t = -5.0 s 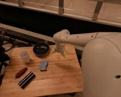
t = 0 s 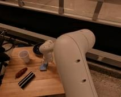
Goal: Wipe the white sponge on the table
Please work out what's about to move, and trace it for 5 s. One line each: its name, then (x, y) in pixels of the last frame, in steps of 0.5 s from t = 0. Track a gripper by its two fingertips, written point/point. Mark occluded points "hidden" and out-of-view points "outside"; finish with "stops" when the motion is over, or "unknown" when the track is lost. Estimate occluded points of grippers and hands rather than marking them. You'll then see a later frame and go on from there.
blue-white sponge: (44, 65) (45, 66) (45, 67) (46, 67) (47, 68) (47, 68) (48, 69) (49, 69) (49, 70) (50, 69) (50, 69)
robot's right gripper: (43, 64)/(55, 65) (39, 64)/(51, 64) (37, 65)/(49, 65) (40, 66)/(47, 66) (44, 68)/(46, 68) (46, 69)/(48, 69) (49, 69)/(51, 69) (48, 70)/(51, 70) (49, 69)/(51, 70) (50, 68)/(52, 69) (50, 68)/(52, 69)

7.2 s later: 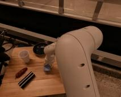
blue-white sponge: (47, 67) (47, 68) (48, 70) (48, 72) (49, 74) (49, 72) (49, 72) (50, 72) (50, 71) (51, 71) (51, 71)
robot's right gripper: (47, 66)/(50, 67) (47, 68)/(49, 68) (48, 70)/(50, 70) (47, 72)/(49, 72) (49, 73)/(51, 73) (49, 71)/(50, 71) (49, 71)/(51, 71) (50, 72)/(51, 72) (50, 71)/(51, 71) stops

